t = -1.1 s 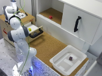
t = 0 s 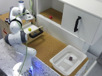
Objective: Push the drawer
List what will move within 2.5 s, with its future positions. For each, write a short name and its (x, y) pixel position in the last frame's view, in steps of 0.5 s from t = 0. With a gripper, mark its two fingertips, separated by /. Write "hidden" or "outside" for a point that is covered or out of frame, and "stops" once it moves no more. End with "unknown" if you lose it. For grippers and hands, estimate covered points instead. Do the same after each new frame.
gripper: (26, 21)/(22, 22) (36, 24)/(30, 24) (42, 28)/(36, 27) (46, 33)/(41, 31) (48, 36)/(43, 34) (46, 36)/(41, 33)

